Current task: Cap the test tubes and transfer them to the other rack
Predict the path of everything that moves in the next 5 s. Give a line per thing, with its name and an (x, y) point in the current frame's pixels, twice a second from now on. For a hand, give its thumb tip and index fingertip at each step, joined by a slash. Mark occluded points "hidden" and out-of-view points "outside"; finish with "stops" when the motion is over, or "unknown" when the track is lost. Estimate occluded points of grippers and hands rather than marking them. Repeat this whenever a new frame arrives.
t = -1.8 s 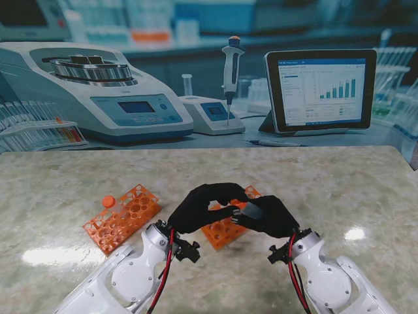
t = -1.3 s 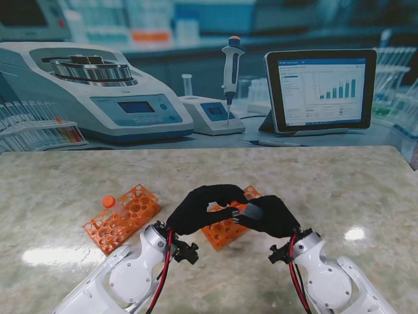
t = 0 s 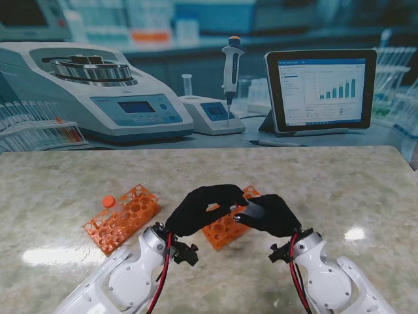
left robot hand: (235, 207)/(248, 204) (235, 210)/(247, 207) (235, 212)/(248, 209) (235, 212)/(248, 208) (235, 212)/(248, 207) (236, 211)/(248, 203) (233, 215)/(244, 209) (231, 217)/(241, 211) (229, 218)/(238, 213) (227, 215)/(238, 201) (230, 214)/(241, 195)

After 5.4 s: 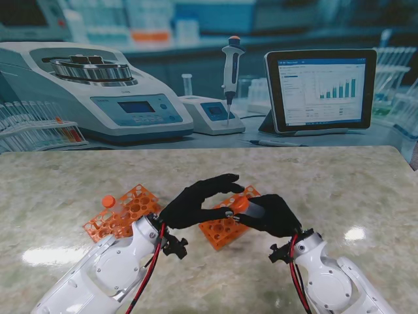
left robot hand: (232, 213)/(243, 190) (235, 215)/(246, 192) (237, 216)/(248, 194) (240, 215)/(249, 197) (241, 215)/(248, 198) (242, 216)/(247, 198) (242, 218)/(247, 198) (241, 219)/(247, 199) stops

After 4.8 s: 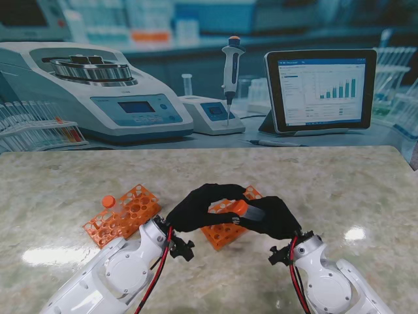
left robot hand: (238, 220)/(247, 200) (238, 218)/(246, 198) (238, 218)/(246, 198) (237, 219)/(246, 199) (234, 216)/(246, 198) (231, 213)/(243, 195) (230, 205)/(242, 185) (229, 202)/(240, 181) (238, 215)/(246, 192) (240, 217)/(247, 194) (240, 207)/(247, 190)

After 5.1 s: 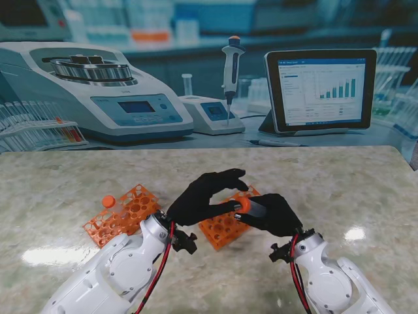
left robot hand: (240, 206)/(248, 189) (242, 203)/(250, 188) (242, 204)/(250, 189) (241, 201)/(250, 183) (236, 211)/(245, 187) (238, 213)/(246, 190) (241, 216)/(247, 193) stops

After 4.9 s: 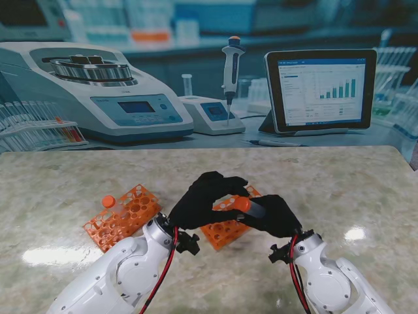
left robot hand: (243, 216)/(249, 195) (242, 216)/(250, 195) (240, 217)/(251, 198) (237, 215)/(253, 202) (233, 209)/(253, 205) (230, 207)/(253, 207) (229, 206)/(253, 207) (232, 205)/(254, 203) (235, 208)/(251, 197) (238, 214)/(247, 190) (242, 216)/(248, 190)

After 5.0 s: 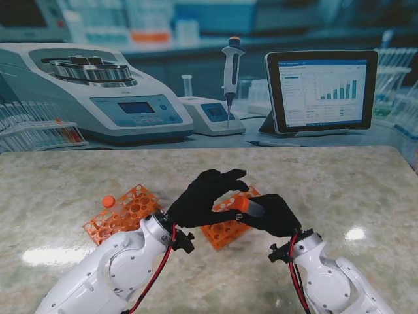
left robot hand: (242, 216)/(248, 190) (244, 215)/(248, 194) (243, 215)/(249, 194) (242, 215)/(251, 195) (239, 213)/(253, 199) (236, 212)/(253, 205) (237, 215)/(252, 208) (240, 218)/(252, 199) (239, 217)/(248, 189) (241, 217)/(248, 191) (243, 216)/(249, 194)

